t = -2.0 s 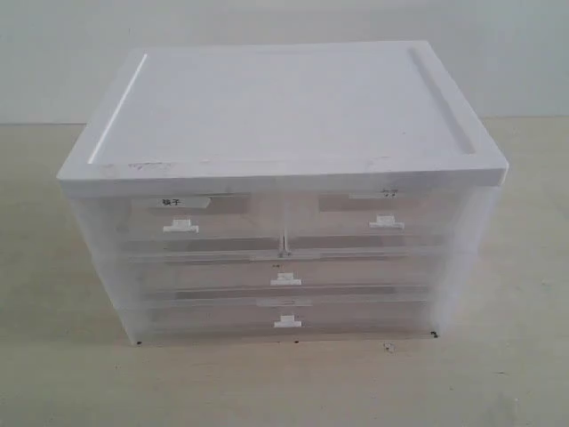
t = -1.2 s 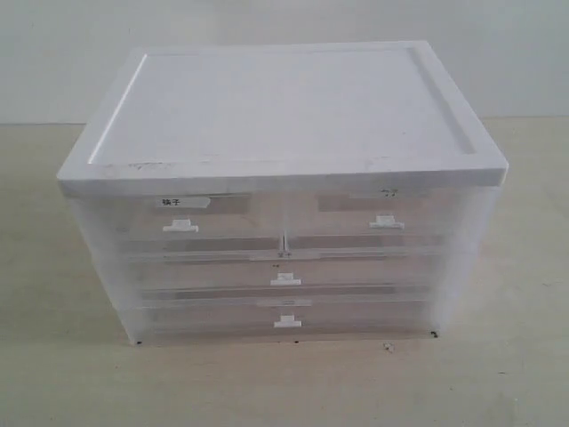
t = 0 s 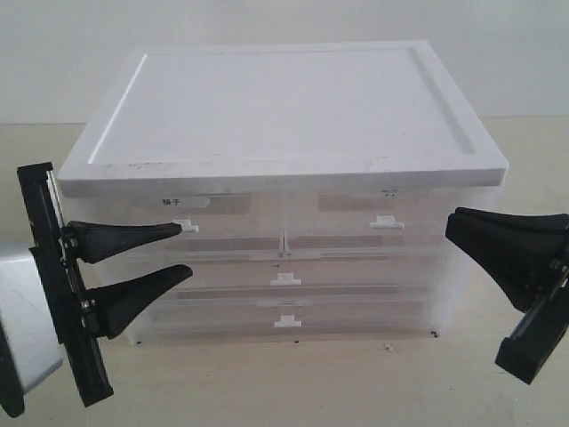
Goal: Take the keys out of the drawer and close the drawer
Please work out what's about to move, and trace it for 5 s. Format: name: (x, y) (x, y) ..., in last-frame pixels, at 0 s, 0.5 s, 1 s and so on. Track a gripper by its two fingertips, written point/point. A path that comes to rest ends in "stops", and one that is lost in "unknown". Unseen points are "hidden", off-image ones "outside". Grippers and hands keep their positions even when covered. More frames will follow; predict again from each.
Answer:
small clear plastic drawer: (185, 206) (185, 206) (185, 206) (185, 206) (185, 206) (182, 205) (178, 204) (173, 204) (173, 198) (173, 197) (167, 214)
robot's left gripper: (176, 225)/(185, 266) (182, 222)/(189, 253) (183, 230)/(185, 235) (174, 260)/(175, 266) (186, 222)/(193, 260) (190, 217)/(191, 223) (171, 230)/(173, 235) (156, 202)/(171, 247) (165, 209)/(171, 227) (168, 218)/(170, 224) (167, 241)/(169, 246)

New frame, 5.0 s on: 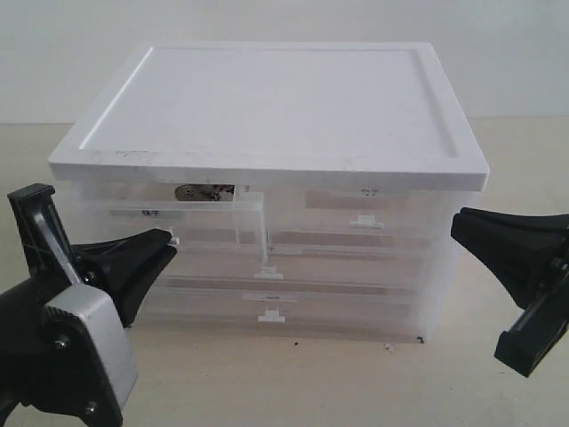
bunch of keys with blue fob: (205, 185) (204, 186) (204, 186) (204, 186) (204, 186) (204, 186) (204, 186) (198, 211) (197, 232) (199, 235) (200, 237)
small clear plastic drawer: (167, 214) (167, 216) (167, 216) (167, 216) (167, 216) (167, 216) (167, 218) (160, 239) (154, 261) stops
robot's left gripper: (167, 241)/(169, 246) (188, 312)/(189, 317) (189, 92)/(237, 153) outside/(296, 29) (290, 107)/(310, 132) (134, 175)/(126, 250) (149, 211)/(144, 258) (133, 250)/(131, 258) (128, 292)/(126, 300) (143, 222)/(138, 294) (188, 216)/(214, 258)

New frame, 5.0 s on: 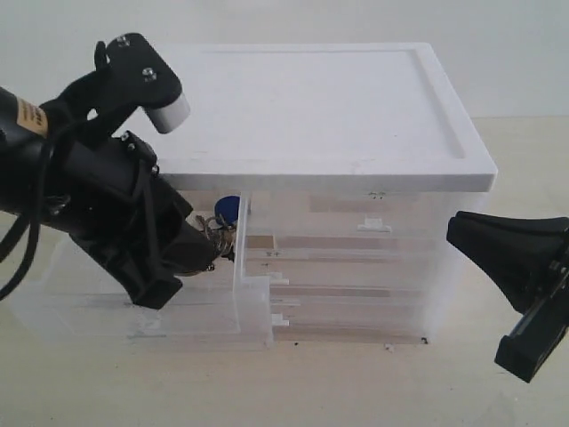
bunch of keys with blue fob: (200, 237) (204, 222) (204, 222) (206, 220) (208, 218) (191, 212) (251, 162) (316, 187) (320, 189) (295, 350) (291, 351)
small clear plastic drawer: (154, 265) (158, 246) (158, 246) (160, 244) (160, 241) stops
white plastic drawer cabinet: (276, 190) (278, 181) (278, 181) (279, 179) (283, 175) stops
robot's left gripper: (188, 216)/(214, 258) (196, 212)/(218, 248) (197, 231)/(199, 236) (189, 211)/(219, 254) (212, 208)/(229, 232) (182, 182)/(200, 207) (153, 101)/(175, 131) (293, 128)/(311, 157) (299, 132)/(317, 159) (294, 125)/(322, 165) (265, 186)/(267, 192)

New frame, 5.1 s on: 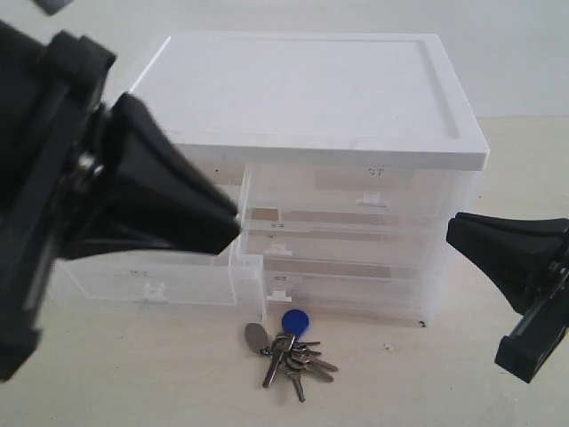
small clear plastic drawer: (159, 238) (162, 232) (174, 206) (183, 182) (187, 171) stops
robot's left gripper: (220, 226)/(221, 233) (122, 289)/(124, 295) (151, 211)/(153, 216) (159, 190)/(161, 195) (166, 171)/(169, 175) (191, 205)/(194, 210) (177, 174)/(180, 178) (175, 134)/(179, 139) outside outside outside
robot's right gripper: (451, 226)/(451, 226) (451, 227)/(451, 227) (450, 227)/(450, 227) (449, 229)/(449, 229) (448, 230)/(448, 230) (448, 230)/(448, 230) (448, 230)/(448, 230) (473, 217)/(473, 217) outside outside outside

